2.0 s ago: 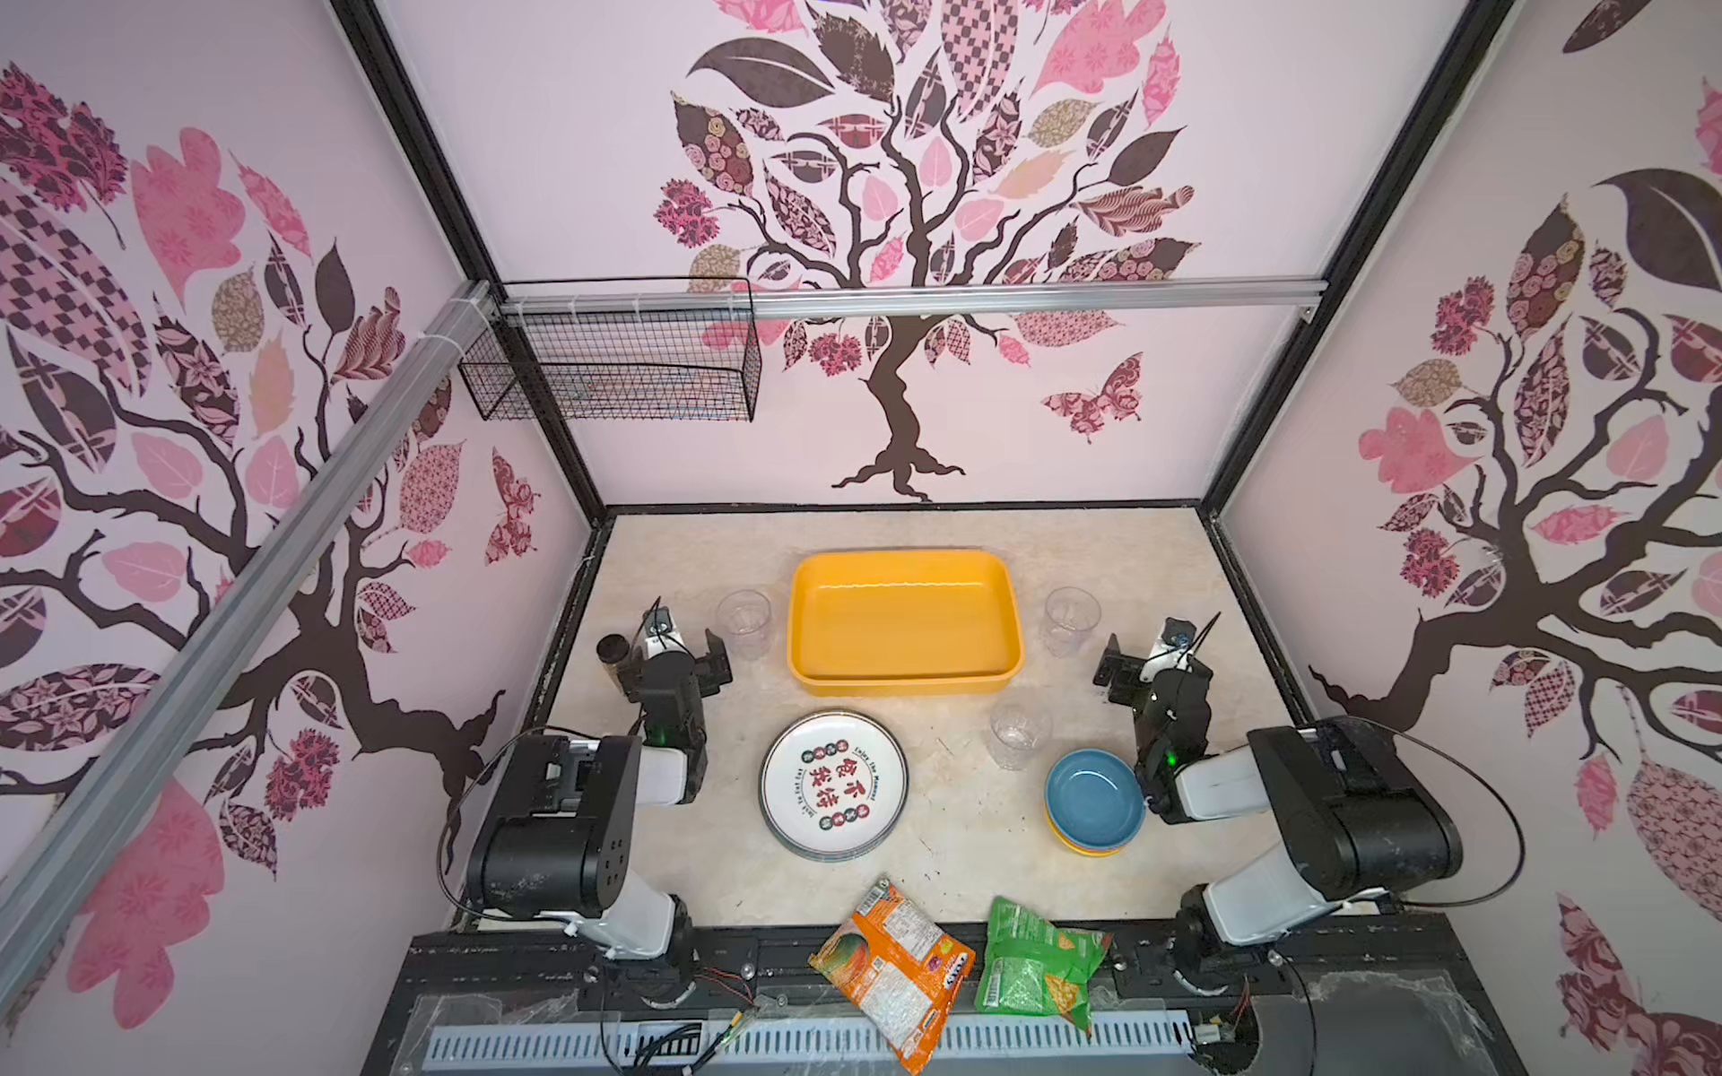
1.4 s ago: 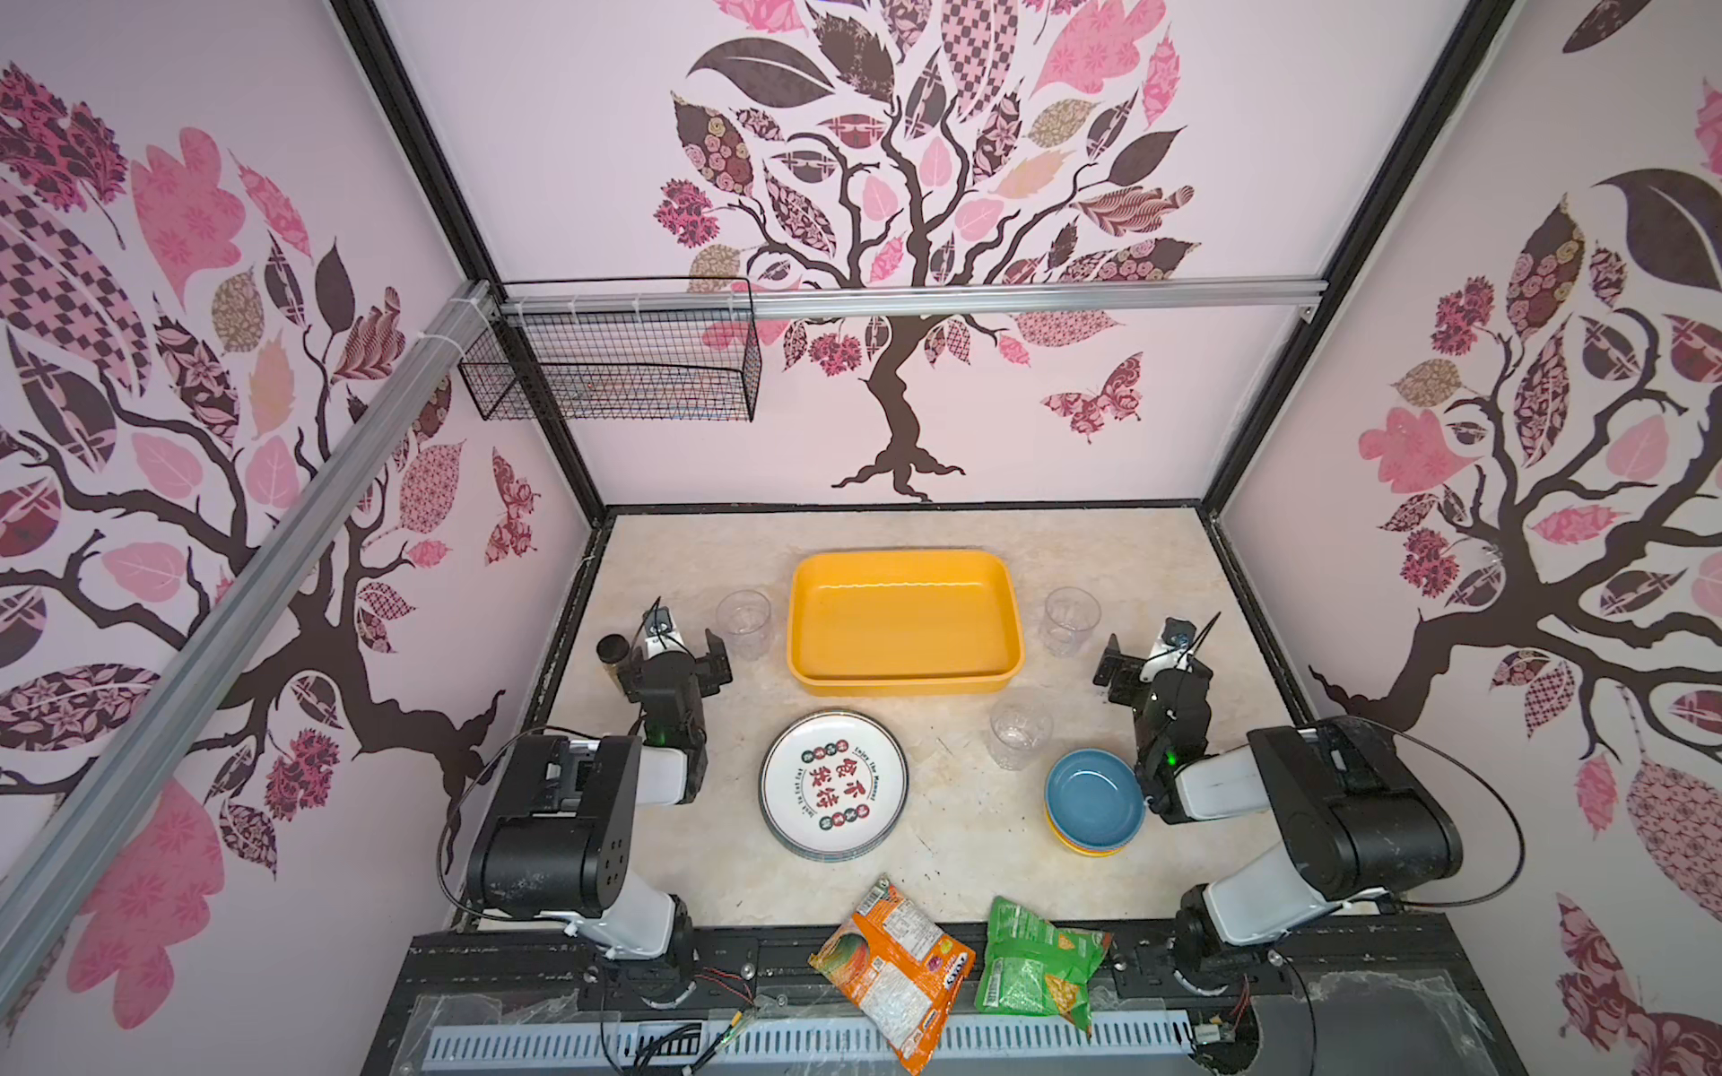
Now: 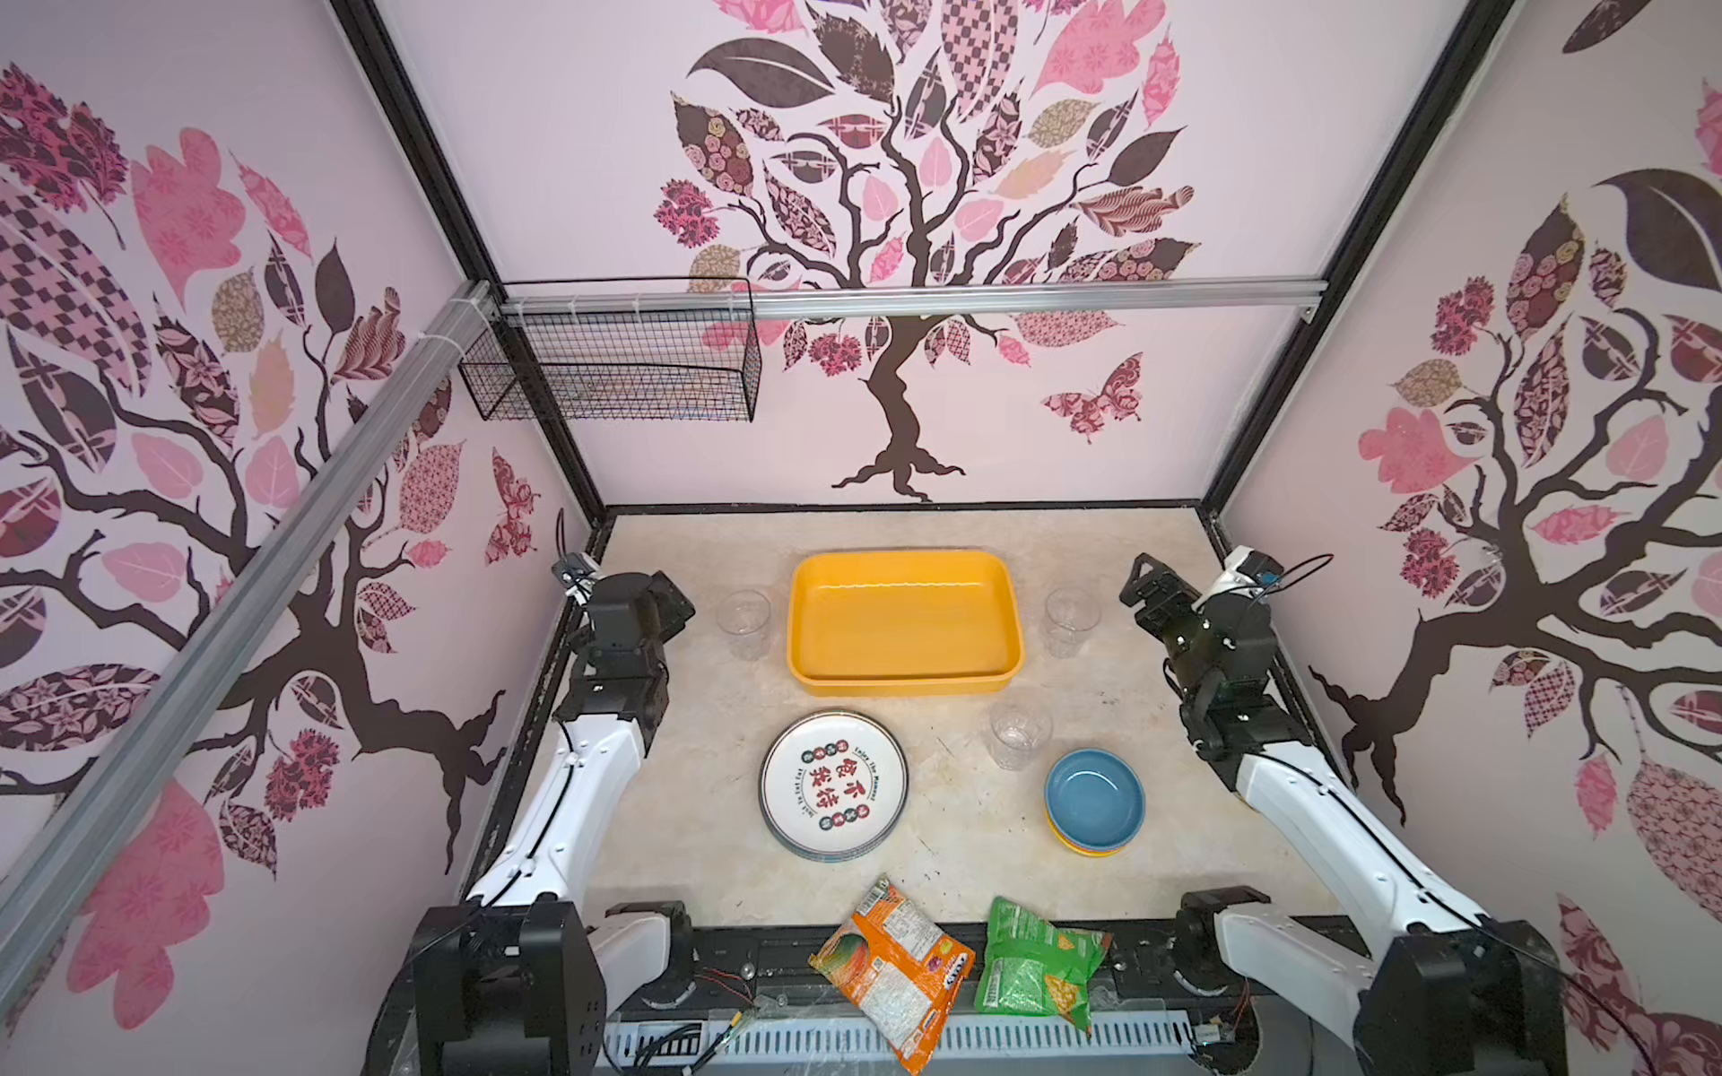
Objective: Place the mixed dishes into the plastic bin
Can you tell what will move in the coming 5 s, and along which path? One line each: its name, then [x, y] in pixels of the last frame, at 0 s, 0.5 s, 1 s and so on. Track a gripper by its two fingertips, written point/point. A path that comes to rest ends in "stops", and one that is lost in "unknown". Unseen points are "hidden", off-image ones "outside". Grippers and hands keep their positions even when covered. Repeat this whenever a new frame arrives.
robot's left gripper: [602, 619]/[658, 577] [696, 664]/[720, 645] [719, 763]/[746, 733] [735, 816]/[765, 783] [739, 817]/[768, 784] stops
robot's right gripper: [1142, 556]/[1188, 591] [1045, 574]/[1061, 583] [919, 699]/[938, 696] [899, 733]/[922, 725] [886, 757]/[911, 747] [887, 762]/[910, 753] [880, 758]/[903, 749] [883, 758]/[901, 752] [879, 759]/[895, 753] stops

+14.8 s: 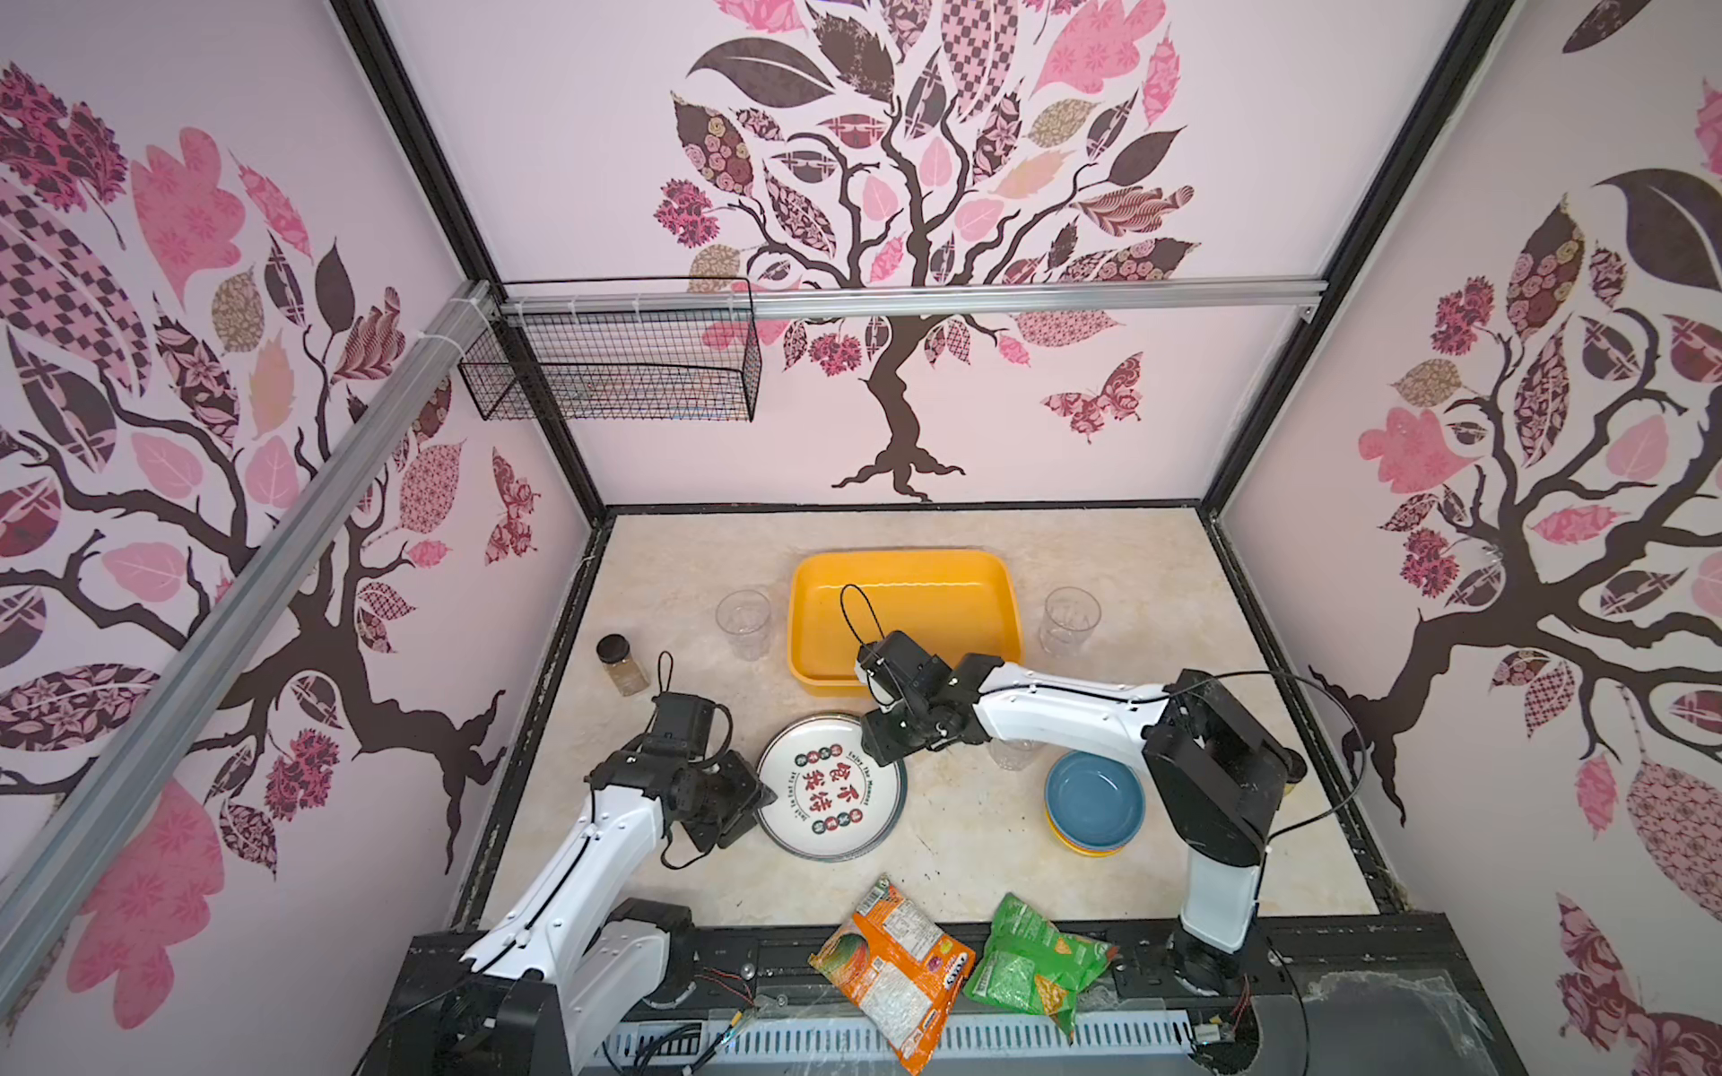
white plate with red characters: [826, 785] [821, 788] [819, 789] [818, 791] [821, 788] [823, 785] [829, 733] [838, 684] [858, 651] [872, 635] [884, 614]
robot's left gripper: [755, 821]/[774, 798] [755, 821]/[774, 798] [752, 824]/[770, 802] [752, 825]/[765, 810] [759, 819]/[765, 811] [760, 800]/[764, 795] [761, 765]/[763, 762] [779, 701]/[780, 698] [805, 675]/[807, 673] [797, 675]/[807, 662] [759, 686]/[771, 670]
robot's right gripper: [863, 749]/[887, 739] [864, 753]/[883, 745] [865, 760]/[878, 755] [867, 763]/[875, 759] [868, 760]/[878, 755] [864, 756]/[883, 747] [883, 688]/[907, 681] [907, 669]/[933, 672] [896, 655]/[911, 661] [906, 630]/[910, 633] [916, 607]/[920, 610]

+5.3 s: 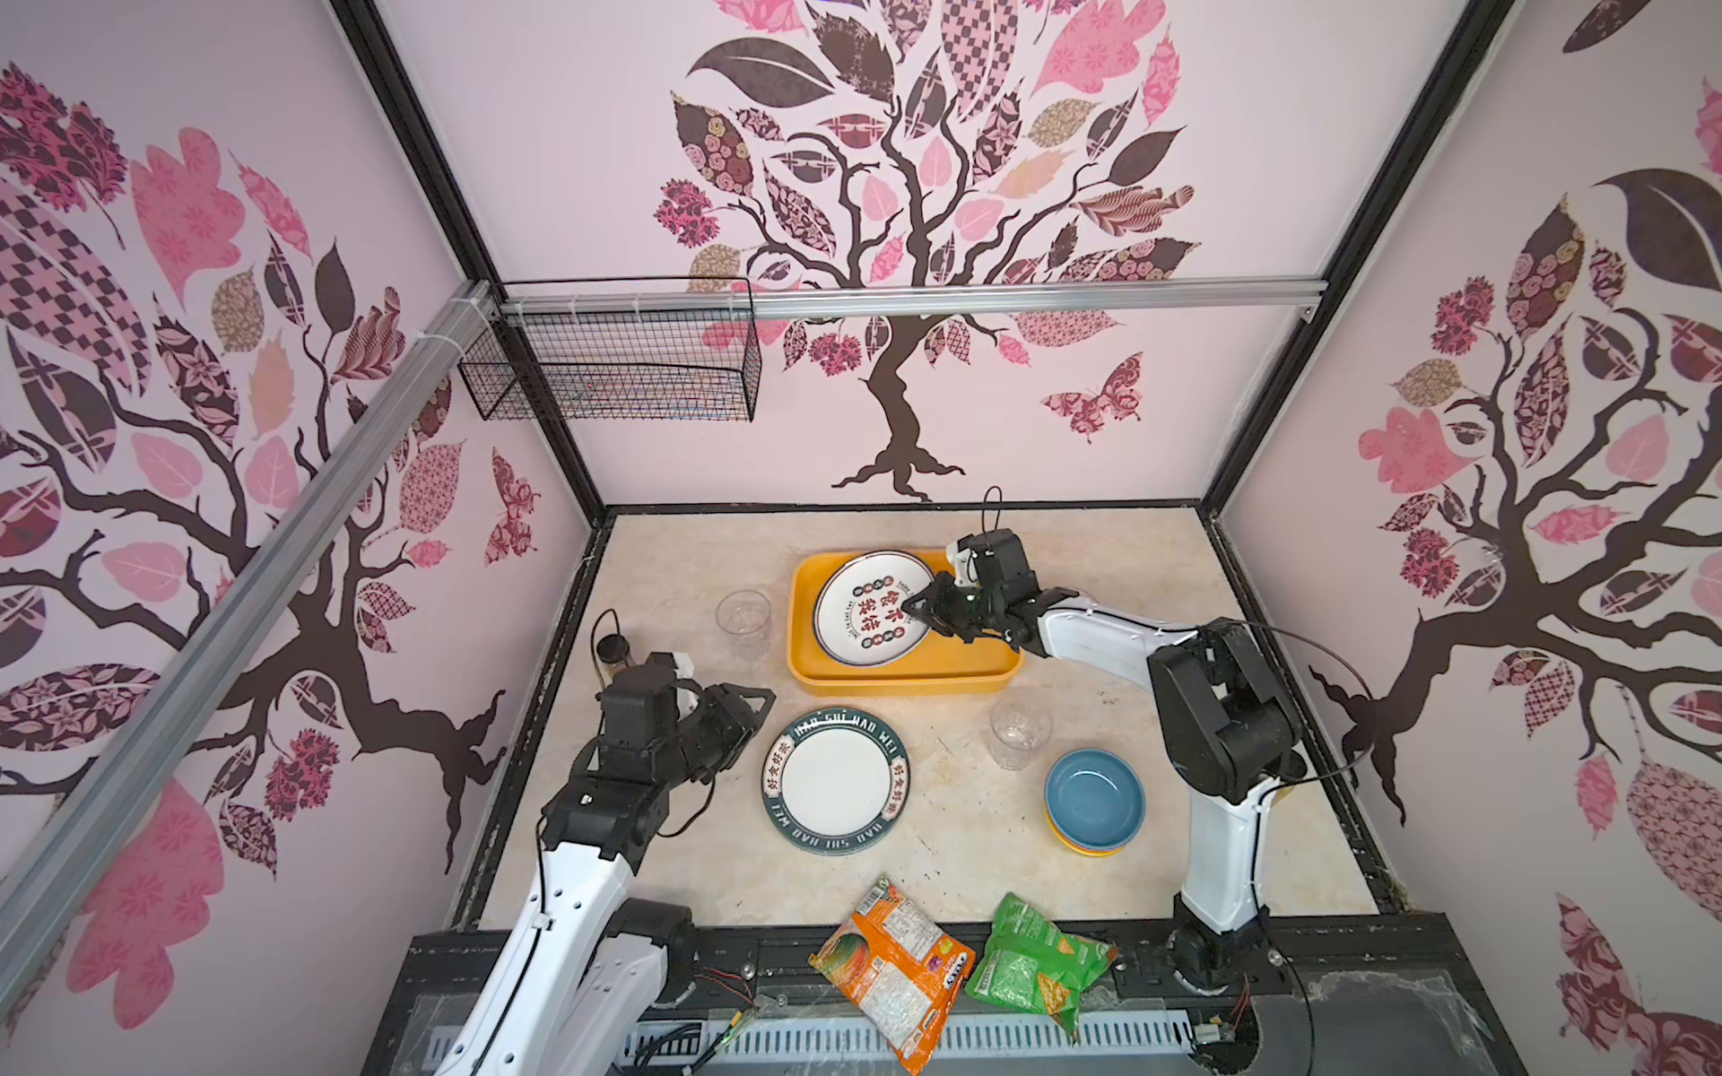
robot's left gripper: [760, 714]/[774, 695] [762, 725]/[777, 704] [764, 730]/[780, 709] [764, 734]/[779, 712] [753, 760]/[771, 737] [741, 798]/[763, 772] [752, 820]/[775, 794] stops
robot's right gripper: [905, 604]/[909, 607] [892, 606]/[896, 609] [889, 618]/[892, 621] [894, 617]/[910, 629] [929, 596]/[951, 606] [907, 661]/[932, 662] [884, 733]/[910, 726] [877, 747]/[903, 739] stops

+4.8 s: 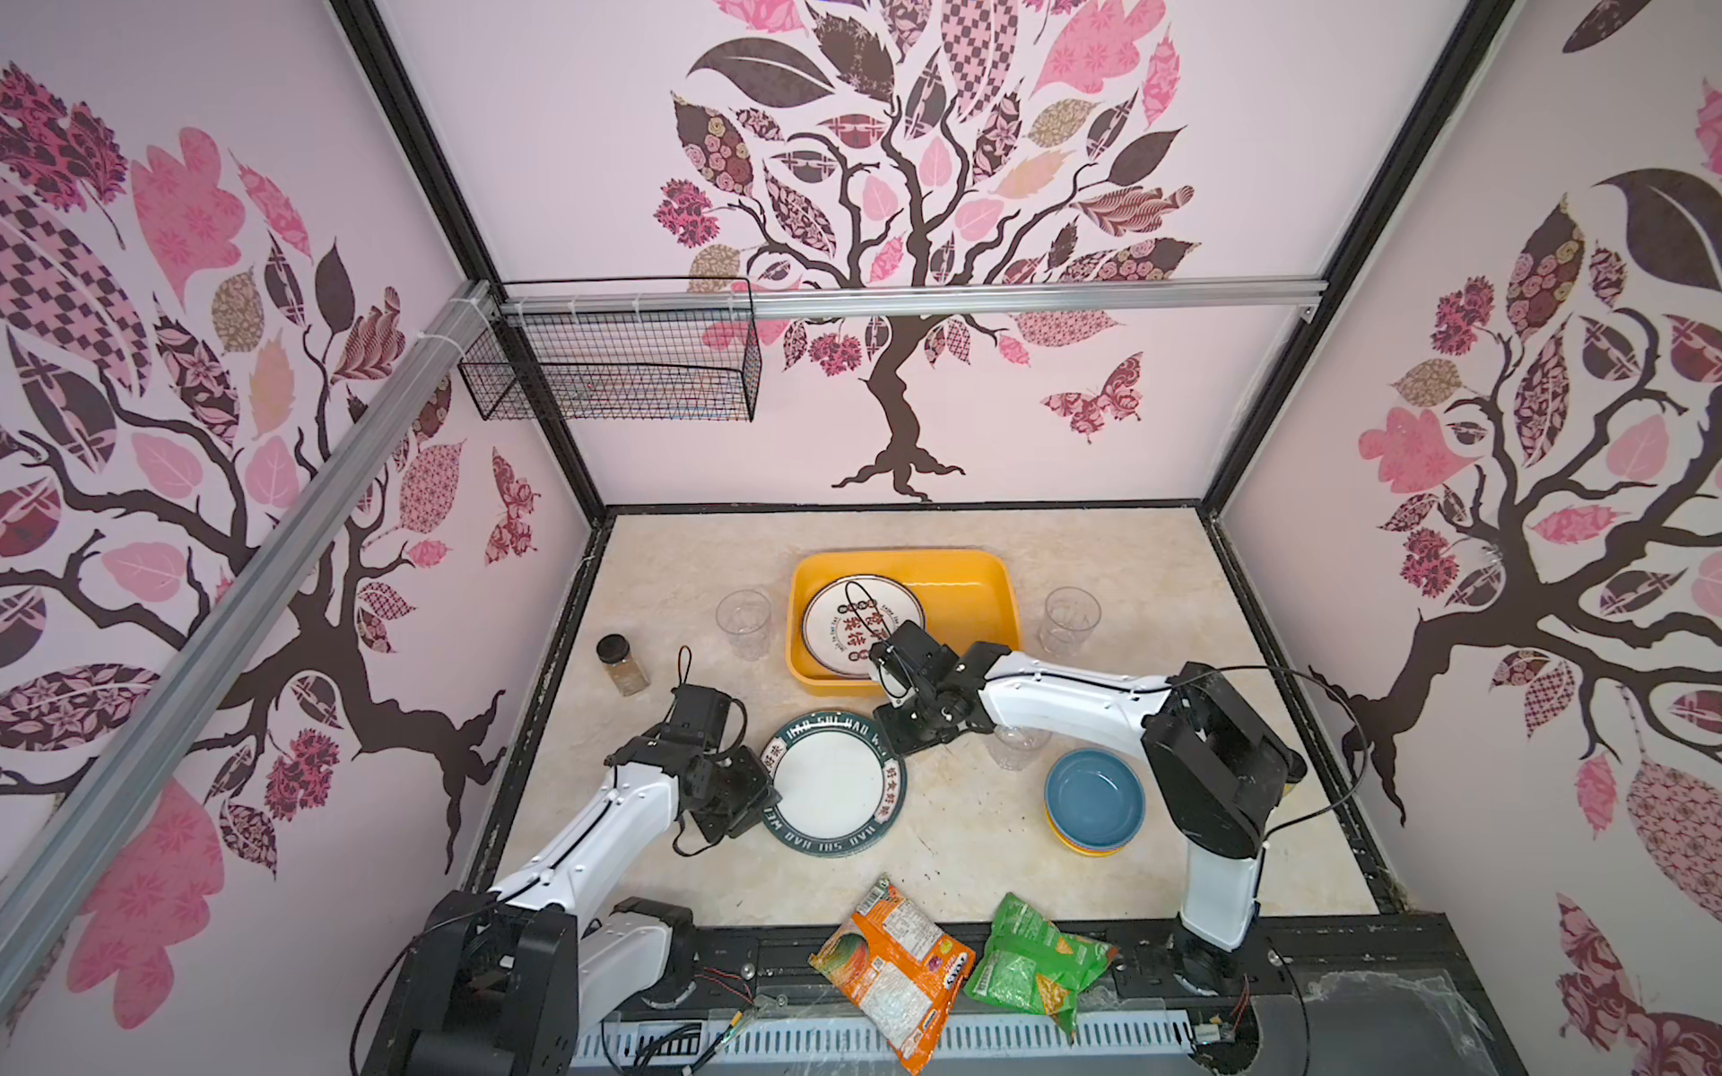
white plate with green lettered rim: [829, 783] [829, 783] [824, 784] [819, 787] [820, 786] [821, 779] [816, 760] [833, 731] [864, 689] [876, 661] [896, 632]
robot's left gripper: [764, 815]/[780, 798] [763, 815]/[779, 799] [760, 819]/[776, 802] [757, 825]/[772, 808] [759, 819]/[766, 811] [760, 805]/[765, 800] [757, 785]/[760, 782] [774, 755]/[777, 752] [804, 709]/[806, 707] [808, 692]/[812, 688] [779, 702]/[796, 685]
robot's right gripper: [880, 747]/[892, 742] [876, 750]/[890, 745] [878, 753]/[886, 750] [873, 756]/[879, 753] [872, 756]/[879, 753] [873, 758]/[883, 753] [866, 717]/[884, 711] [895, 685]/[916, 682] [915, 666]/[934, 671] [920, 647]/[923, 648] [944, 620]/[946, 621]

